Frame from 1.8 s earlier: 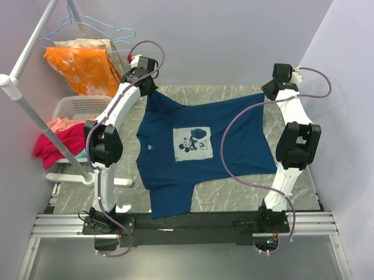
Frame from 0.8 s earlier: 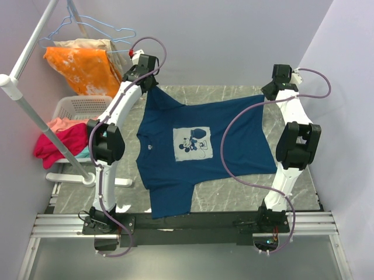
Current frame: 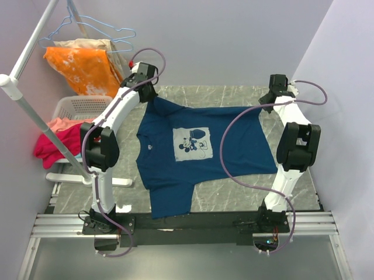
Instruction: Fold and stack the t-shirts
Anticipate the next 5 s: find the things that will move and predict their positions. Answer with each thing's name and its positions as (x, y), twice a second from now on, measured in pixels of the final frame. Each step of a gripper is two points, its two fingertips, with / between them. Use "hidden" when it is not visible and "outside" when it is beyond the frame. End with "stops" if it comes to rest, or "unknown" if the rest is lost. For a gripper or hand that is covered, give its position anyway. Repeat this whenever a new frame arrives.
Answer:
robot's left gripper: (151, 99)/(151, 99) (151, 92)/(151, 92) (149, 90)/(149, 90) (152, 97)/(152, 97) (151, 110)/(151, 110) (151, 124)/(151, 124) (148, 129)/(148, 129) (145, 139)/(145, 139) (148, 146)/(148, 146) (153, 131)/(153, 131) (158, 122)/(158, 122)
robot's right gripper: (264, 106)/(264, 106) (266, 97)/(266, 97) (267, 92)/(267, 92) (264, 100)/(264, 100) (263, 113)/(263, 113) (262, 123)/(262, 123) (264, 126)/(264, 126) (262, 133)/(264, 136) (245, 121)/(251, 127) (196, 125)/(200, 127) (175, 131)/(177, 133)

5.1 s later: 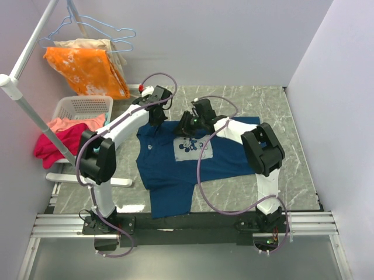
robot's left gripper: (158, 123)/(158, 123) (155, 122)/(155, 122) (150, 124)/(150, 124) (148, 128)/(148, 128) (147, 131)/(147, 131) (146, 134)/(146, 134) stops
robot's right gripper: (172, 133)/(174, 135) (164, 138)/(167, 139) (163, 142)/(168, 143) (161, 141)/(166, 142) (162, 142)/(164, 143) (162, 143)/(165, 143) (162, 143)/(164, 143) (164, 143)/(164, 143) (166, 145)/(167, 145) (163, 146)/(166, 145) (162, 143)/(166, 142)

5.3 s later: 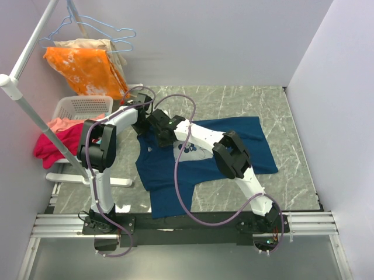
robot's left gripper: (145, 134)/(145, 134) (145, 134)/(145, 134) (144, 134)/(144, 134) (145, 124)/(145, 124) (144, 119)/(144, 119) (149, 143)/(149, 143) (152, 159)/(152, 159) (150, 159)/(152, 157) (157, 130)/(158, 129) (156, 136)/(157, 135) (149, 129)/(150, 129)
robot's right gripper: (160, 146)/(164, 145) (160, 147)/(163, 146) (162, 146)/(162, 146) (165, 140)/(165, 140) (169, 132)/(169, 132) (175, 142)/(175, 142) (180, 154)/(180, 154) (181, 149)/(186, 149) (216, 122)/(221, 124) (229, 125)/(234, 127) (233, 134)/(236, 136)

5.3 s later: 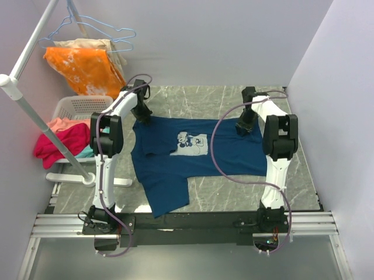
navy Mickey Mouse t-shirt: (195, 153) (195, 145) stops
robot's left gripper: (147, 126)/(148, 125) (149, 119)/(149, 119) (147, 118)/(148, 118) (146, 113)/(147, 113) (149, 117)/(151, 117) (150, 129)/(152, 129) (151, 134)/(153, 133) (150, 134)/(152, 133) (150, 134)/(150, 134) (149, 136)/(149, 136) (145, 137)/(151, 136)
robot's right gripper: (239, 134)/(243, 136) (240, 121)/(243, 123) (242, 116)/(246, 117) (238, 113)/(242, 115) (239, 120)/(244, 122) (243, 127)/(247, 129) (246, 127)/(250, 129) (249, 129)/(249, 129) (254, 126)/(254, 126) (255, 134)/(255, 134) (252, 134)/(257, 137)

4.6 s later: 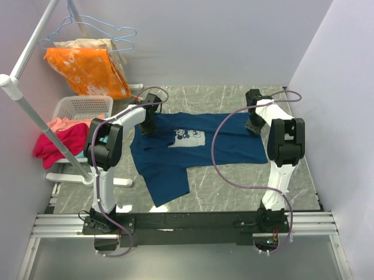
robot's left gripper: (148, 137)/(148, 137) (144, 136)/(151, 134) (144, 137)/(155, 134) (151, 177)/(162, 173) (155, 174)/(165, 170) (157, 165)/(167, 160) (154, 170)/(164, 165) (162, 147)/(172, 143) (150, 130)/(160, 126) (149, 127)/(158, 124) (149, 122)/(159, 118)
robot's right gripper: (254, 136)/(255, 136) (253, 130)/(258, 133) (239, 134)/(246, 137) (234, 146)/(242, 150) (215, 147)/(222, 149) (213, 146)/(220, 147) (215, 149)/(221, 150) (214, 135)/(221, 136) (224, 123)/(231, 125) (227, 130)/(234, 133) (233, 121)/(240, 124)

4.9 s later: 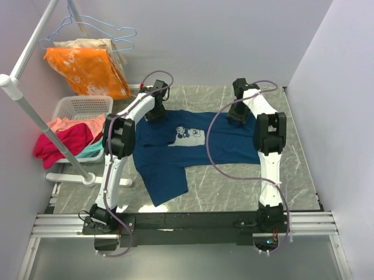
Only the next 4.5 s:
robot's left gripper: (150, 122)/(159, 119) (150, 121)/(159, 118) (150, 122)/(159, 119) (151, 125)/(163, 122) (142, 166)/(155, 161) (149, 185)/(161, 181) (149, 203)/(158, 199) (151, 203)/(158, 199) (155, 200)/(155, 200) (159, 174)/(159, 174)
robot's right gripper: (231, 124)/(238, 127) (236, 120)/(243, 123) (233, 119)/(240, 121) (235, 132)/(242, 135) (232, 146)/(240, 149) (229, 145)/(236, 148) (228, 149)/(235, 151) (227, 150)/(235, 152) (229, 151)/(236, 153) (244, 156)/(251, 159)

